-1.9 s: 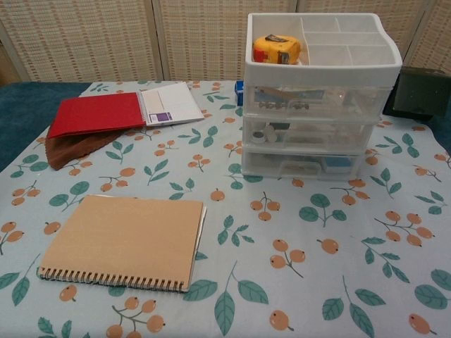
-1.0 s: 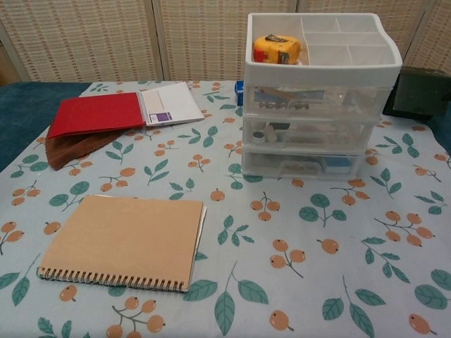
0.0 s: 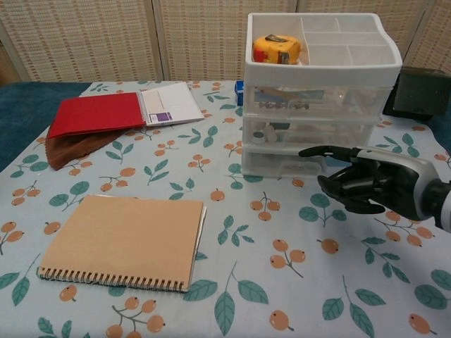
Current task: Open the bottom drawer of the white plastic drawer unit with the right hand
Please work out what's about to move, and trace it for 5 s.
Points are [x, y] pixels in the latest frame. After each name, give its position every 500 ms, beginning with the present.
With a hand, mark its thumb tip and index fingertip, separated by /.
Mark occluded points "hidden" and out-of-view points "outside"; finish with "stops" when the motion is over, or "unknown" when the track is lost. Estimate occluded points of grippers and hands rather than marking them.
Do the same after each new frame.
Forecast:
clear plastic drawer with small white items: [308, 132] [308, 132] [308, 132] [306, 132] [305, 134] [309, 139] [310, 141] [310, 141] [310, 141] [311, 146] [314, 159]
small black plastic cap: [279, 127] [279, 127] [279, 127] [277, 127] [276, 127] [278, 132] [280, 134] [280, 134] [280, 134] [280, 137] [281, 153]
black and silver robot hand: [347, 208]/[300, 154] [330, 199]/[293, 145] [324, 197]/[291, 144] [316, 196]/[283, 145] [316, 199]/[280, 149] [326, 208]/[285, 156] [342, 223]/[297, 163] [383, 190]/[326, 130] [392, 187]/[338, 131] [389, 184]/[333, 148] [400, 201]/[340, 165]

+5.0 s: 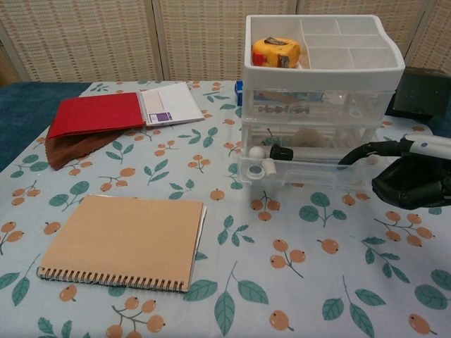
clear plastic drawer with small white items: [314, 159] [317, 170] stops
small black plastic cap: [281, 153] [285, 165] [285, 165] [285, 165] [285, 165] [285, 166] [285, 167] [285, 167] [285, 167] [314, 128] [391, 123]
black and silver robot hand: [400, 201]/[340, 165] [420, 215]/[347, 177] [386, 165]/[349, 120] [334, 151]/[310, 123] [301, 161]/[283, 137] [291, 172]/[274, 150] [291, 174]/[274, 156] [291, 173]/[276, 158] [290, 174]/[276, 158] [319, 137]/[306, 119] [396, 130]/[385, 112]

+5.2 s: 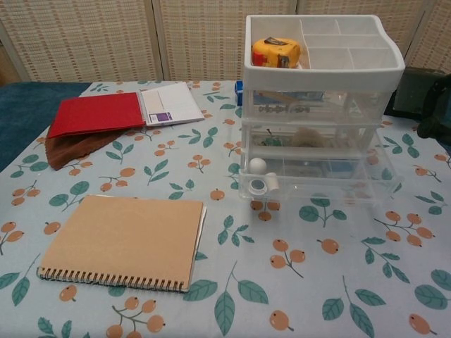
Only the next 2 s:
small black plastic cap: [431, 129] [406, 191] [391, 206] [386, 212] [386, 212]
black and silver robot hand: [435, 134]/[426, 118] [410, 198]/[399, 174] [392, 207]/[378, 185] [391, 208]/[377, 185] outside

